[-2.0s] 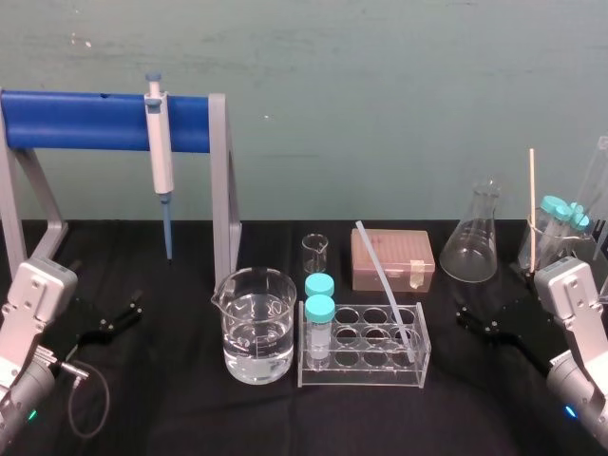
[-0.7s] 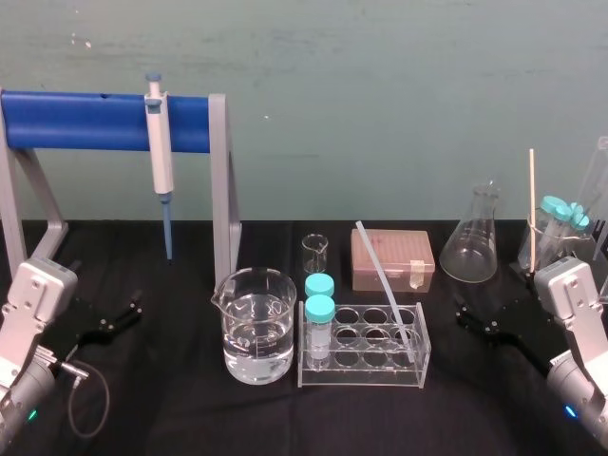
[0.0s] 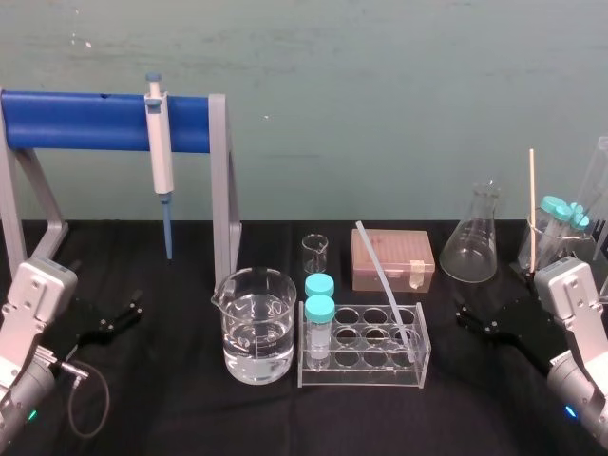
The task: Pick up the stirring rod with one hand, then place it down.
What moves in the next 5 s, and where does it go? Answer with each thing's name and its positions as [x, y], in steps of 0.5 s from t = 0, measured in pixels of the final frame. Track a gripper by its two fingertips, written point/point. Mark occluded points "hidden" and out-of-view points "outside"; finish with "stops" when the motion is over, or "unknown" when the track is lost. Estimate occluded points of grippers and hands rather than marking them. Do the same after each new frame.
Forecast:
robot's right gripper: [456, 294]/[508, 267] [456, 282]/[509, 254] [429, 265]/[479, 230] [377, 258]/[420, 219] [363, 254]/[402, 220] [356, 255]/[391, 226] [343, 265]/[376, 236] [344, 265]/[377, 236] [347, 261]/[372, 240] [357, 255]/[366, 247] [362, 253]/[365, 250]

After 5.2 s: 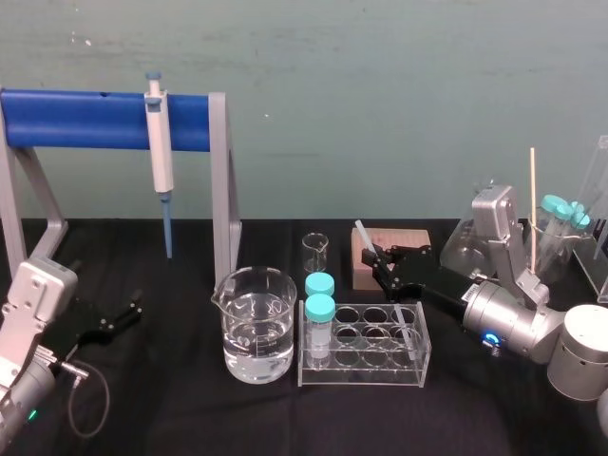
translucent white stirring rod: [386, 291] [389, 258] [406, 233] [416, 231] [419, 242] stops
robot's right gripper: [362, 252]/[366, 249] [366, 220]/[369, 217] [387, 181]/[391, 177] [404, 199]/[409, 196] stops

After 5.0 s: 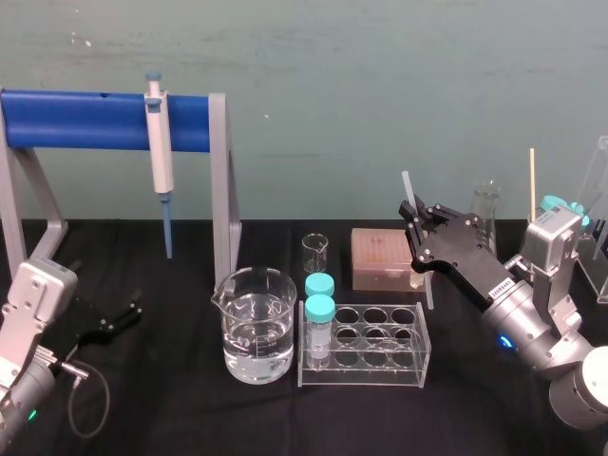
translucent white stirring rod: [418, 240] [418, 240] [411, 241] [397, 247] [389, 258] [383, 269] [383, 279] [384, 287] [385, 289] stops
robot's right gripper: [403, 202]/[408, 199] [403, 202]/[408, 199] [399, 203]/[404, 200] [368, 210]/[372, 206] [365, 220]/[369, 217] [365, 233]/[368, 230] [364, 244]/[368, 241] [364, 253]/[367, 250] [364, 252]/[368, 249] [356, 255]/[370, 243] [347, 263]/[378, 235]

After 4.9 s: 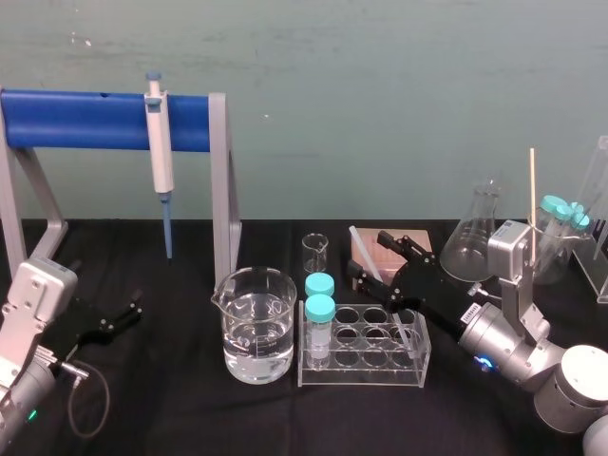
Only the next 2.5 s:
robot's right gripper: [348, 261]/[376, 236] [344, 263]/[382, 231] [383, 225]/[430, 197] [420, 263]/[466, 248] [423, 273]/[469, 259] [423, 273]/[469, 260]

